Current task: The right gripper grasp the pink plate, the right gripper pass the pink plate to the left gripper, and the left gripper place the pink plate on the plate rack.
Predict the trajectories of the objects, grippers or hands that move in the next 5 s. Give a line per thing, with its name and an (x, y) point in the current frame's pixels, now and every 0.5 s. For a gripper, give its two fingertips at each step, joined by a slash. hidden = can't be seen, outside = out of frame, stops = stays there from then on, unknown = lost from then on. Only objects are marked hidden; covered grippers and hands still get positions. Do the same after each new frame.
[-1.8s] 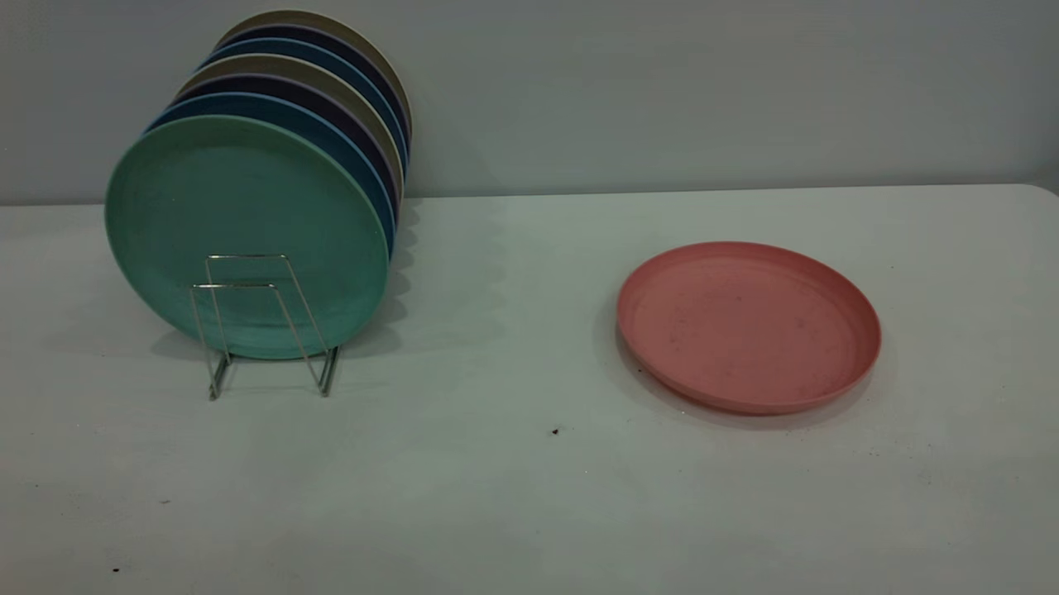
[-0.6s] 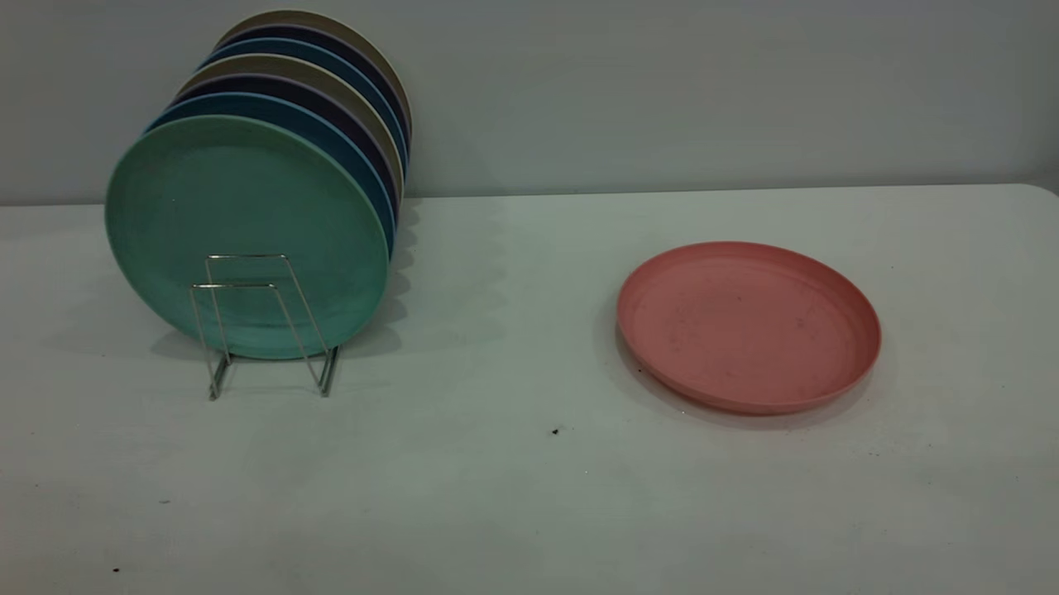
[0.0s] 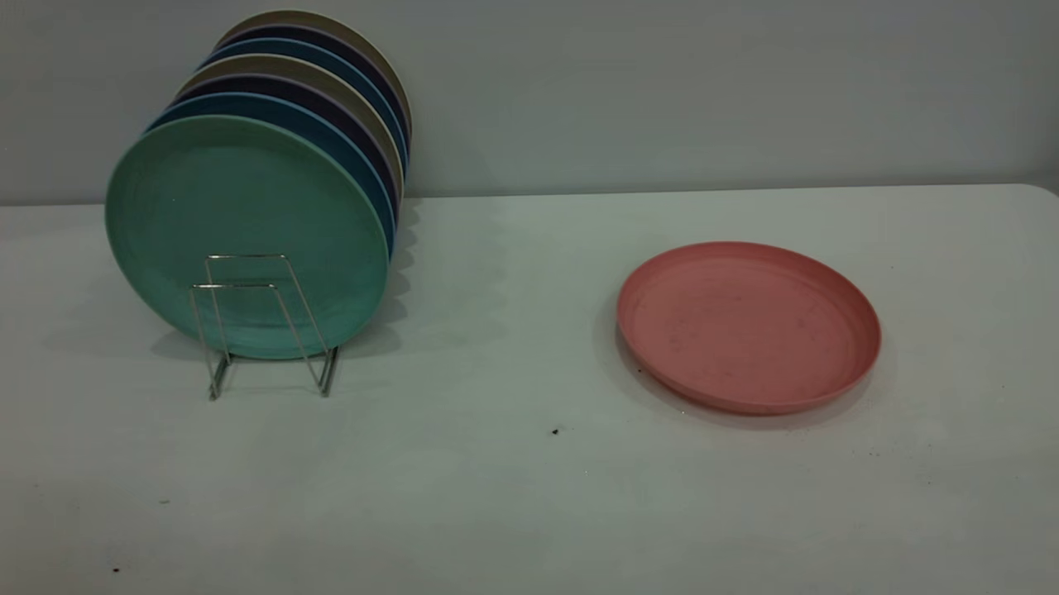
pink plate: (748, 326) (748, 326) (748, 326) (748, 326) (748, 326) (748, 326) (729, 316) (683, 293) (636, 269) (620, 260) (611, 267)
robot's left gripper: outside outside outside (303, 57)/(358, 49) (485, 238)/(540, 239) (494, 245)/(550, 246) (494, 244)/(550, 245) (493, 235)/(551, 234) (503, 199)/(559, 191) (522, 190)/(532, 188) (527, 197)/(533, 197)
robot's right gripper: outside outside outside (909, 200)/(967, 219) (889, 284)/(931, 312) (854, 321)/(891, 351) (844, 345)/(856, 354) (788, 312)/(788, 313) (729, 281)/(729, 282) (717, 264)/(718, 265) (713, 164)/(728, 192)

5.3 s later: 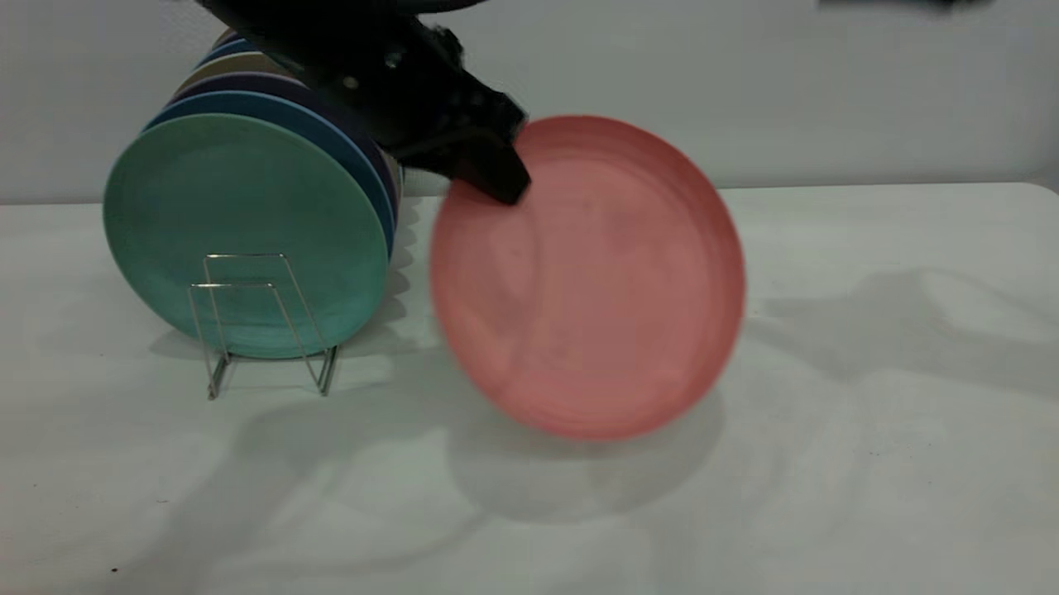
pink plate: (587, 278) (365, 135) (231, 98) (164, 113) (177, 135) (197, 160) (231, 231) (234, 262) stops
robot's left gripper: (510, 180)/(516, 182) outside outside outside (197, 10)/(194, 19) (208, 42)/(206, 50) (210, 42)/(207, 61) (171, 48)/(168, 90) outside outside outside

